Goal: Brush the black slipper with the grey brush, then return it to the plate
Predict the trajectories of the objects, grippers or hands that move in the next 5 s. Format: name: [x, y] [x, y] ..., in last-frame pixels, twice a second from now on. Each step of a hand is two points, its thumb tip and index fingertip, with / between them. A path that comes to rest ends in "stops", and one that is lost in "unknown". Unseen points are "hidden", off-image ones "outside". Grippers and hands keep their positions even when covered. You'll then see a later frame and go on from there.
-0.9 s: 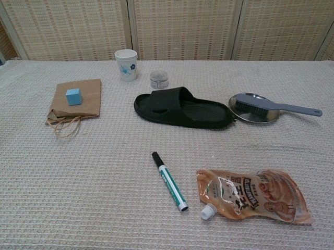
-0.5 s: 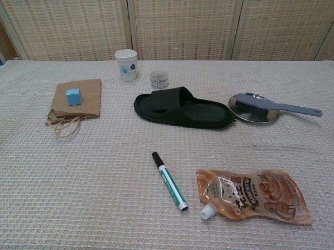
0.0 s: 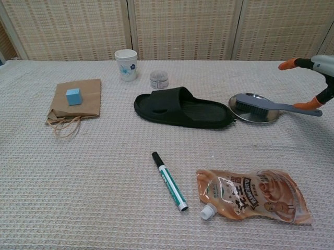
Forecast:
grey brush: [275, 106] [275, 106] [275, 107] [271, 107] [268, 103] [269, 89] [270, 71] [262, 61] [237, 69] [224, 77] [208, 78]
left robot hand: outside outside outside outside outside outside [64, 121]/[94, 87] [118, 127]/[146, 99] [143, 130]/[166, 105] [146, 129]/[168, 106] [149, 131]/[171, 108]
right robot hand: [294, 106]/[280, 68] [265, 110]/[257, 90] [259, 112]/[255, 98] [258, 110]/[255, 98] [255, 106]/[252, 93] [258, 92]/[253, 79] [259, 75]/[255, 62] [250, 65]/[247, 52] [227, 73]/[223, 60] [212, 80]/[208, 69] [195, 82]/[192, 70]

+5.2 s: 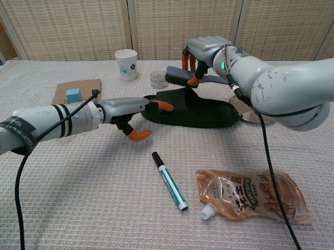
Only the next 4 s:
grey brush: [201, 78] [212, 82] [195, 81] [214, 85] [196, 82] [209, 84] [229, 70] [274, 67] [286, 98]
left robot hand: [150, 132]/[172, 109] [149, 131]/[171, 108] [149, 132]/[172, 110] [147, 132]/[171, 109] [148, 132]/[172, 110] [147, 128]/[171, 105] [137, 116]/[162, 90] [82, 95]/[107, 63] [28, 102]/[51, 67]
right robot hand: [188, 82]/[185, 70] [201, 87]/[197, 76] [185, 85]/[181, 74] [205, 89]/[200, 74] [188, 83]/[184, 68] [201, 88]/[195, 74] [221, 74]/[215, 59] [265, 74]/[256, 58] [276, 104]/[266, 89]

